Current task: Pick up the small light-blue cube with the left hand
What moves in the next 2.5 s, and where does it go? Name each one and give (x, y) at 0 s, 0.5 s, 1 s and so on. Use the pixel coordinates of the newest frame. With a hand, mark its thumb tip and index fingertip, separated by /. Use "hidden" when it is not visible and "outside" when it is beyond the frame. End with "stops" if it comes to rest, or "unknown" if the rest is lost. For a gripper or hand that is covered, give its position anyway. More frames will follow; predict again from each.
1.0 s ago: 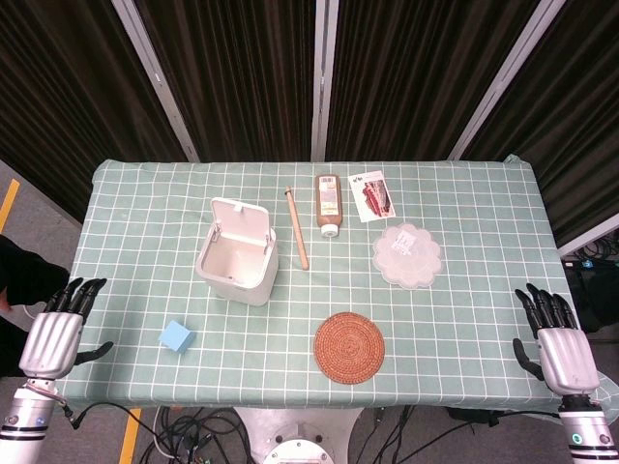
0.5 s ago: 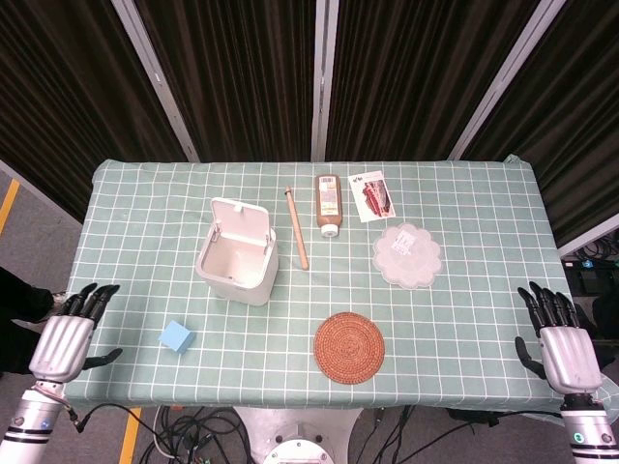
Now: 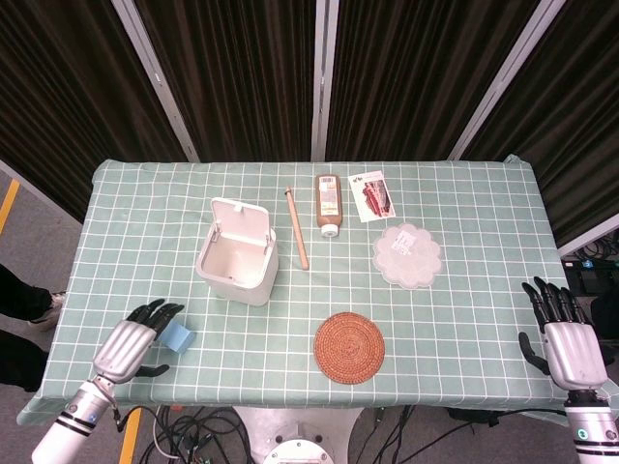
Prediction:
small light-blue cube: (176, 336) (176, 338) (164, 329) (162, 289) (206, 254) (232, 251)
left hand: (168, 366)/(184, 306) (180, 362)/(193, 316) (174, 344)/(177, 315) (176, 305)/(175, 274) (214, 271)/(219, 233) (233, 270)/(247, 220)

